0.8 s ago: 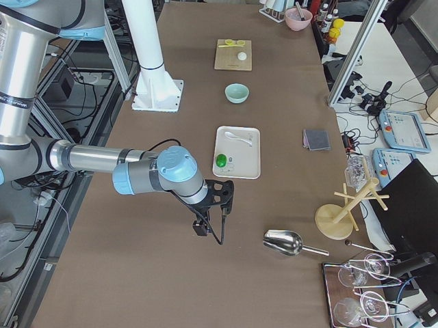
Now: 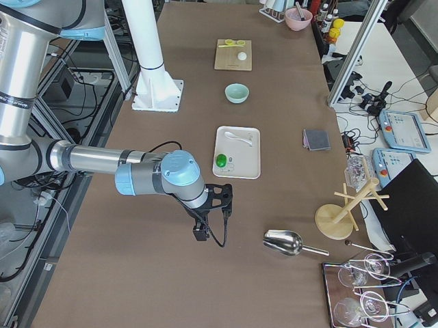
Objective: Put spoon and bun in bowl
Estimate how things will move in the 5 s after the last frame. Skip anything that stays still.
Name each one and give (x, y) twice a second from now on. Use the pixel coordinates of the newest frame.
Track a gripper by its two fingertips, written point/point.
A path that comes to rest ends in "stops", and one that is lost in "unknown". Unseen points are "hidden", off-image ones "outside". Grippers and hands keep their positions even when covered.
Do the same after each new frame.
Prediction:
white spoon: (237, 138) (237, 138) (237, 138) (237, 138) (237, 138) (237, 138) (238, 137) (239, 132) (240, 126) (242, 111) (242, 96)
left gripper: (201, 241)/(202, 236) (204, 235)/(204, 230) (206, 230)/(206, 225) (212, 218)/(212, 214) (223, 191)/(223, 186) (231, 165)/(231, 160) (236, 144)/(237, 139) (237, 136)/(238, 133) (238, 129)/(239, 126) (240, 112)/(240, 109) (240, 97)/(240, 95)
right gripper: outside outside outside outside (247, 8)/(247, 6) (252, 20)/(252, 17) (255, 30)/(255, 27) (254, 34)/(254, 31) (253, 39)/(253, 35) (247, 47)/(247, 43) (242, 55)/(242, 51)

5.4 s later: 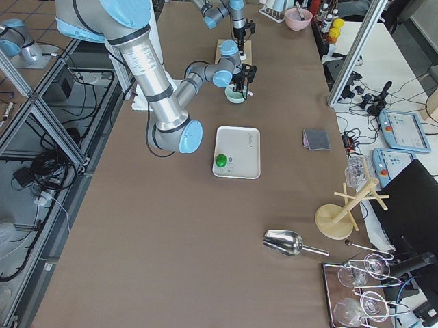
white bun: (242, 56) hidden hidden hidden hidden (237, 91) stops
left gripper: (238, 92)/(238, 90) (239, 95)/(239, 92) (242, 106)/(242, 102) (246, 122)/(246, 118) (247, 155)/(247, 150) (244, 182)/(244, 178) (238, 202)/(238, 197) (231, 222)/(231, 217) (229, 228)/(229, 223) stops
right gripper: (242, 58)/(242, 54) (241, 62)/(241, 58) (240, 63)/(240, 60) (238, 64)/(238, 60) (247, 41)/(247, 38) (252, 27)/(252, 24) outside outside outside outside outside

